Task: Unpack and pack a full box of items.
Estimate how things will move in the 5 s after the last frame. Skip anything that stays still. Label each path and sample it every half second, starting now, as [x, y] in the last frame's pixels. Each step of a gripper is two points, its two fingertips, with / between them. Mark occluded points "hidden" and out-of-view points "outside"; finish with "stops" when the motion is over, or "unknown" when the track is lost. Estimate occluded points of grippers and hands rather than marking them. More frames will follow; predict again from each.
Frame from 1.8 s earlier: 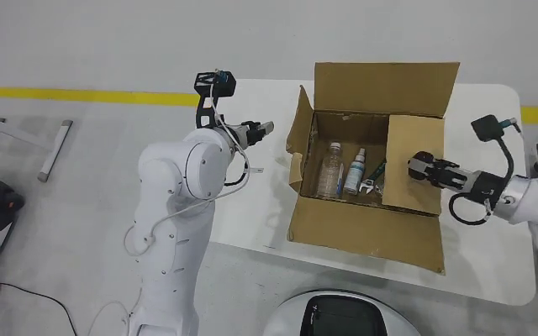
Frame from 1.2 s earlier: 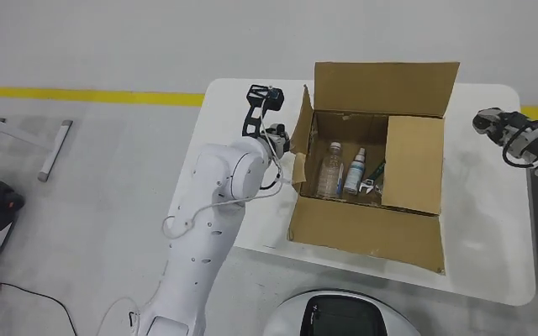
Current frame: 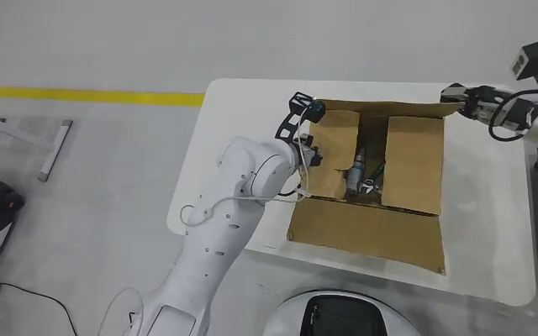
robot's left gripper: [307, 145]/[321, 152] [237, 147]/[288, 164] [225, 177]/[271, 199] [244, 188]/[285, 221] [255, 173]/[296, 210] [264, 154]/[310, 184] [261, 147]/[308, 170] [257, 147]/[304, 167] [257, 146]/[304, 166] [250, 144]/[298, 162] [243, 141]/[290, 160]
robot's right gripper: [441, 91]/[441, 91] [404, 134]/[404, 134] [385, 154]/[386, 154] [387, 148]/[387, 148] [385, 145]/[385, 145] [423, 133]/[423, 133] [400, 142]/[400, 141] [383, 145]/[383, 145] [387, 139]/[388, 138] [380, 147]/[380, 147] [381, 146]/[381, 146]

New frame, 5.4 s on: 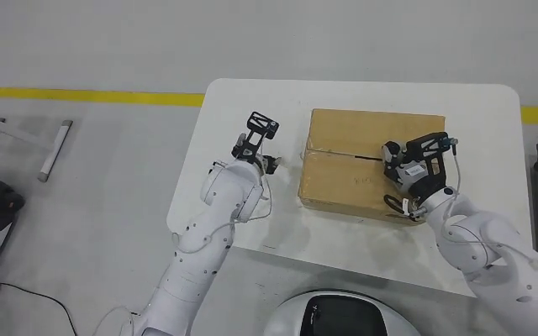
robot's left gripper: [237, 139]/[281, 162] [264, 138]/[304, 168] [257, 121]/[304, 146] [280, 105]/[328, 138] [309, 104]/[354, 144] [335, 109]/[379, 150] [365, 114]/[409, 157] [359, 102]/[410, 140] [256, 113]/[315, 129] [193, 137]/[253, 142] [199, 136]/[257, 146]
robot's right gripper: [381, 147]/[381, 147] [379, 149]/[380, 149] [377, 150]/[377, 149] [404, 135]/[405, 135] [472, 132]/[472, 132] [497, 141]/[497, 141] [511, 149]/[512, 149] [516, 143]/[517, 143] [437, 136]/[437, 136] [322, 136]/[322, 136] [312, 143]/[313, 143]

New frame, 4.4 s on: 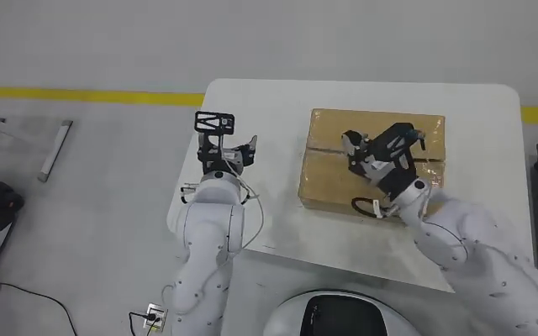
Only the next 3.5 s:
brown cardboard box: [372, 165] [373, 165] [373, 164] [373, 164] [372, 163] [372, 163] [354, 162] [342, 161]
robot's left gripper: [199, 134]/[259, 140] [196, 138]/[255, 146] [210, 132]/[267, 143] [219, 128]/[276, 141] [227, 126]/[283, 140] [238, 118]/[295, 135] [229, 120]/[288, 134] [230, 130]/[287, 152]
robot's right gripper: [340, 136]/[340, 136] [308, 142]/[308, 142] [337, 141]/[337, 141] [365, 142]/[366, 141] [413, 127]/[414, 127] [474, 153]/[474, 153] [406, 147]/[407, 147] [484, 150]/[485, 150]

